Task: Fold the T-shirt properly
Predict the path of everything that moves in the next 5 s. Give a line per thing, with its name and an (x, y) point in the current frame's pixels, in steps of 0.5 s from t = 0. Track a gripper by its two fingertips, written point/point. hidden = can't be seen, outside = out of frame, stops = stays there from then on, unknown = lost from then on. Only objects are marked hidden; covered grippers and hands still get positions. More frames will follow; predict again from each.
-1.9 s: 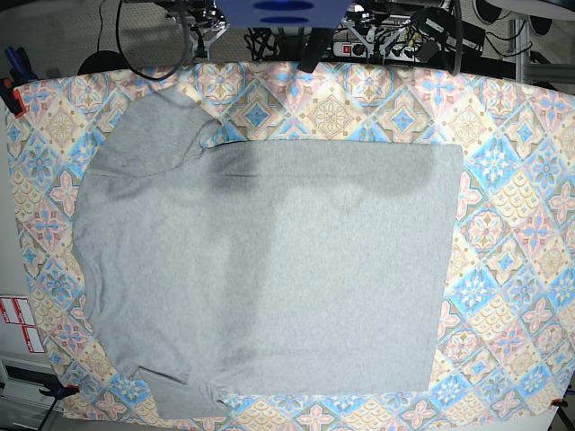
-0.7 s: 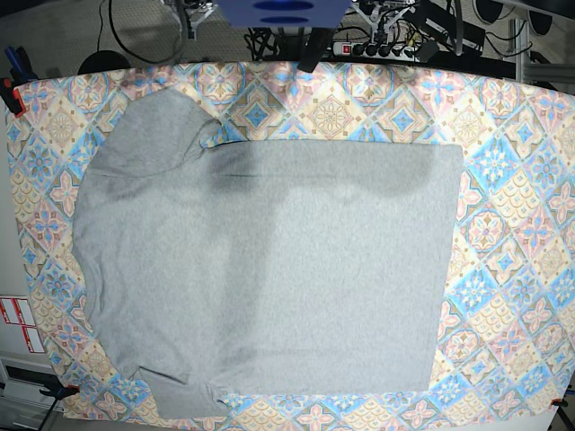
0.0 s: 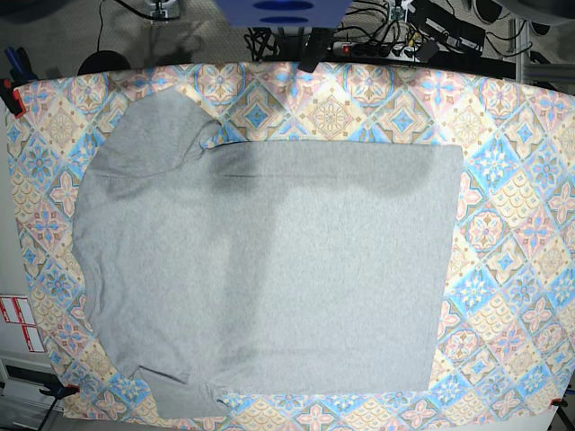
grey T-shirt: (258, 260) (258, 260) (258, 260) (258, 260) (258, 260) (258, 260) (258, 260) (258, 260) (258, 260) (258, 260) (252, 249)
robot's left gripper: outside (413, 7)/(412, 7) (435, 56)/(434, 56) (448, 121)/(438, 122) (456, 152)/(445, 160) (449, 149)/(442, 159) (423, 163)/(423, 164) (423, 162)/(422, 163) (423, 162)/(422, 163) (423, 162)/(422, 163) (421, 152)/(421, 153)
robot's right gripper: outside (113, 1)/(113, 1) (73, 46)/(73, 46) (87, 85)/(87, 85) (100, 102)/(100, 102) (100, 103)/(100, 103) (101, 105)/(99, 105) (134, 128)/(120, 123) (137, 116)/(123, 105) (159, 115)/(144, 105) (148, 102)/(147, 101)

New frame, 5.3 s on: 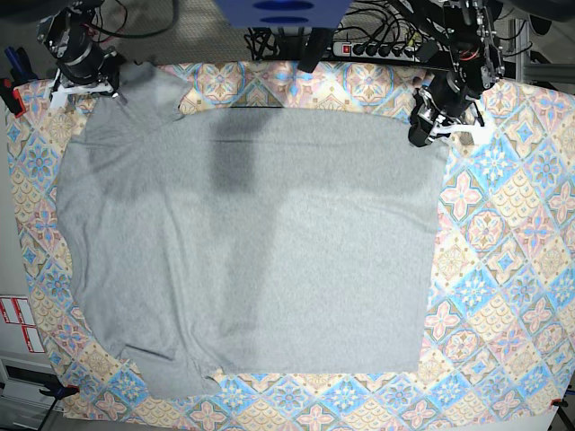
grey T-shirt: (243, 234) (242, 227) (242, 245) (242, 253) (242, 262) (242, 268) stops
robot's left gripper: (418, 130)/(417, 131) (422, 106)/(422, 107) (427, 175)/(427, 175) (421, 222)/(420, 223) (417, 247)/(416, 247) (421, 227)/(404, 245) (415, 183)/(403, 199) (414, 167)/(403, 184) (410, 193)/(404, 209) (400, 197)/(400, 198) (400, 197)/(399, 197)
robot's right gripper: (119, 78)/(118, 77) (114, 66)/(113, 65) (111, 158)/(110, 157) (114, 206)/(114, 206) (122, 256)/(122, 255) (122, 248)/(114, 237) (81, 188)/(74, 177) (85, 179)/(78, 168) (90, 172)/(83, 162) (87, 150)/(81, 138) (100, 182)/(96, 166)

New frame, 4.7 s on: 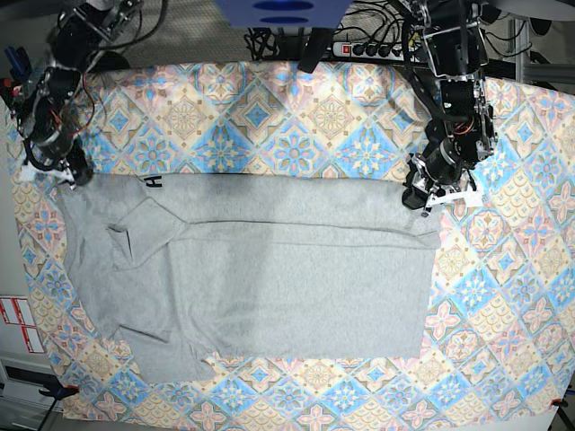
grey T-shirt: (242, 268) (242, 268) (239, 254) (243, 210) (246, 184) stops
robot's left gripper: (400, 197)/(399, 198) (399, 197)/(399, 197) (400, 180)/(400, 180) (426, 134)/(425, 134) (428, 107)/(427, 107) (430, 94)/(424, 101) (436, 106)/(430, 114) (458, 175)/(452, 182) (466, 221)/(460, 230) (464, 244)/(456, 253) (441, 245)/(432, 252)
robot's right gripper: (93, 169)/(88, 155) (105, 189)/(102, 173) (104, 173)/(104, 172) (85, 121)/(84, 119) (90, 105)/(89, 103) (93, 108)/(87, 93) (73, 95)/(68, 79) (52, 147)/(46, 130) (90, 174)/(79, 160) (103, 205)/(90, 193) (103, 206)/(90, 193)

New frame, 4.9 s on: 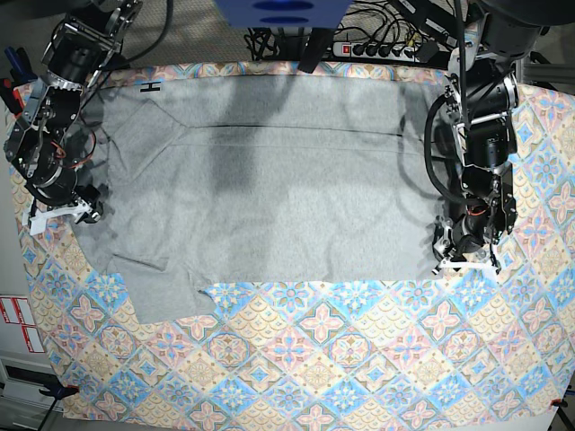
robot's left gripper: (454, 245)/(445, 253) (424, 243)/(423, 244) (418, 233)/(417, 233) (438, 226)/(437, 227) (432, 214)/(431, 215) (429, 213)/(428, 213) (429, 213)/(428, 213) (429, 202)/(428, 202) stops
robot's right gripper: (103, 206)/(90, 194) (100, 221)/(87, 208) (94, 238)/(79, 226) (108, 256)/(81, 251) (97, 227)/(71, 230) (105, 220)/(84, 225) (107, 220)/(105, 221) (96, 215)/(93, 215) (92, 223)/(81, 225) (106, 257)/(84, 259) (111, 241)/(83, 242)

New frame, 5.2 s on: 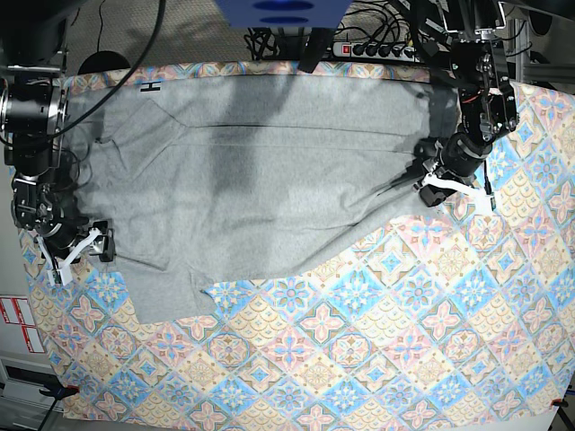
grey T-shirt: (239, 176) (239, 176) (239, 176) (239, 175) (241, 168) (243, 160) (243, 150) (242, 143) (242, 140) stops
robot's left gripper: (429, 198)/(428, 199) (429, 199)/(428, 199) (429, 200)/(428, 200) (429, 200)/(428, 200) (429, 200)/(427, 200) (435, 196)/(433, 197) (455, 192)/(454, 192) (450, 165)/(449, 166) (451, 144)/(450, 144) (449, 150)/(445, 151) (444, 146)/(440, 148)
robot's right gripper: (110, 247)/(82, 248) (119, 235)/(92, 235) (128, 229)/(115, 231) (120, 230)/(119, 230) (98, 210)/(98, 210) (87, 200)/(86, 200) (83, 184)/(83, 184) (74, 167)/(73, 167) (86, 164)/(85, 164) (78, 161)/(68, 163) (100, 223)/(90, 226)

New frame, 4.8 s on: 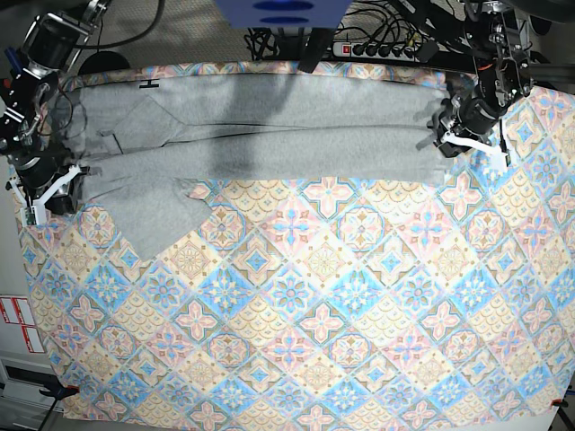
robot's left gripper: (449, 149)/(445, 150) (447, 148)/(435, 154) (448, 156)/(439, 163) (446, 163)/(437, 170) stops
robot's right gripper: (74, 199)/(64, 200) (135, 225)/(125, 229) (144, 236)/(127, 241) (143, 222)/(129, 226) (136, 222)/(136, 222) (124, 209)/(123, 209) (106, 154)/(106, 154) (106, 204)/(92, 210) (124, 230)/(109, 235) (134, 223)/(114, 228) (125, 223)/(124, 223)

